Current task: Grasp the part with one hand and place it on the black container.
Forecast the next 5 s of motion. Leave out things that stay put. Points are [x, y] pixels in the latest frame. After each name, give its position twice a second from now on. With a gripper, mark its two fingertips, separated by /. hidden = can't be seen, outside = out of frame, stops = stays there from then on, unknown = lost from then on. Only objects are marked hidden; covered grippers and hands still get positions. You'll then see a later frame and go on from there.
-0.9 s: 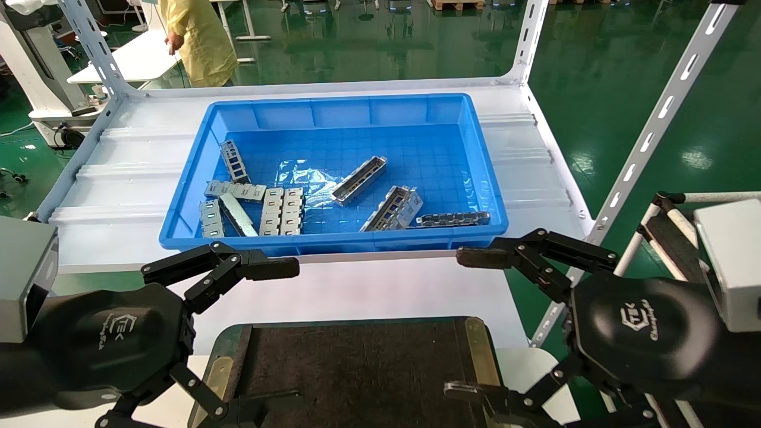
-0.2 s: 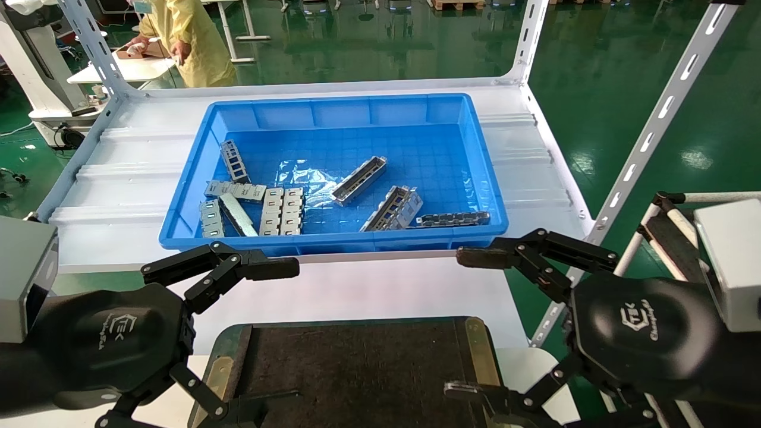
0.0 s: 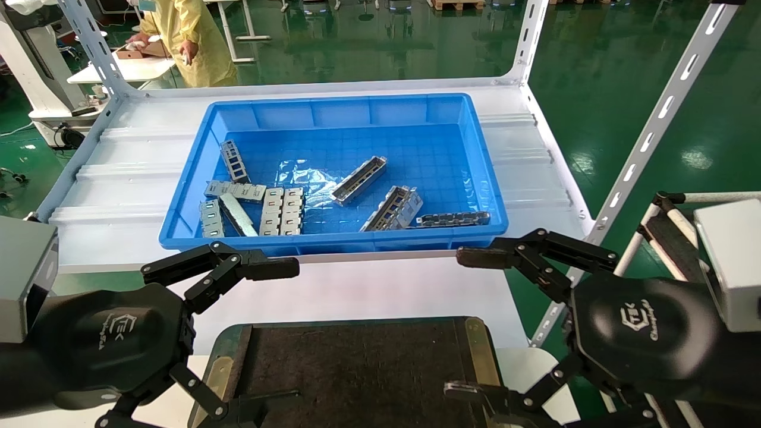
silver metal slotted part: [359, 180] [359, 180] [359, 180] [359, 180] [359, 180] [359, 180] [359, 180] [359, 180] [360, 180] [367, 171] [383, 151]
robot's left gripper: [290, 380]/[288, 277] [289, 374]/[287, 274] [308, 312]/[293, 237] [340, 225]/[313, 177] [361, 177]/[330, 144] [365, 173]/[333, 146] [363, 182]/[331, 157] [364, 191]/[335, 169] [362, 190]/[342, 175] [361, 178]/[352, 172] [376, 153]/[368, 146]
robot's right gripper: [496, 378]/[497, 274] [496, 378]/[497, 274] [496, 378]/[497, 274] [496, 378]/[497, 274] [496, 378]/[497, 274] [496, 378]/[497, 274] [496, 378]/[497, 274] [491, 372]/[493, 278] [481, 352]/[483, 291] [475, 330]/[476, 308] [475, 321]/[475, 316]

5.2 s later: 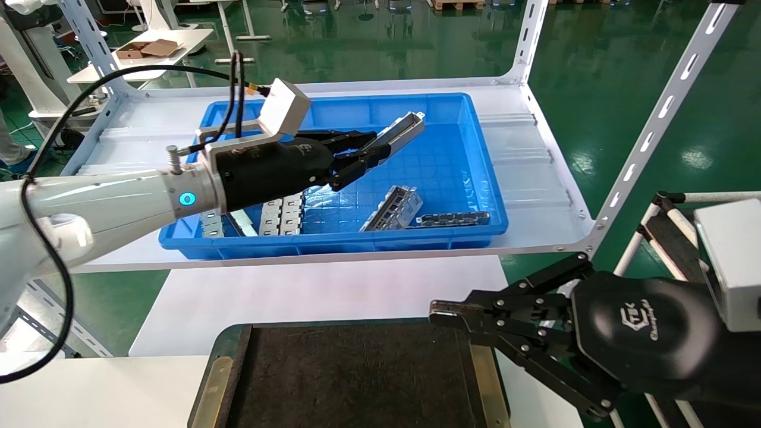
silver metal slotted part: [391, 140] [405, 211] [415, 324] [407, 371] [391, 366] [384, 357] stops
robot's left gripper: [378, 154]/[370, 146] [385, 213]/[378, 203] [399, 336]/[392, 325] [394, 395]/[385, 389] [386, 374]/[377, 372] [383, 360]/[374, 361] [378, 364]/[370, 365] [382, 364]/[370, 366] [391, 353]/[368, 353] [397, 362]/[364, 350] [379, 385]/[346, 358]
robot's right gripper: [475, 321]/[475, 316] [475, 321]/[475, 316] [475, 321]/[475, 316] [475, 321]/[475, 316] [475, 321]/[475, 316] [475, 321]/[475, 316] [475, 321]/[475, 316] [475, 328]/[476, 310] [480, 349]/[482, 293] [490, 370]/[492, 279] [495, 378]/[497, 274]

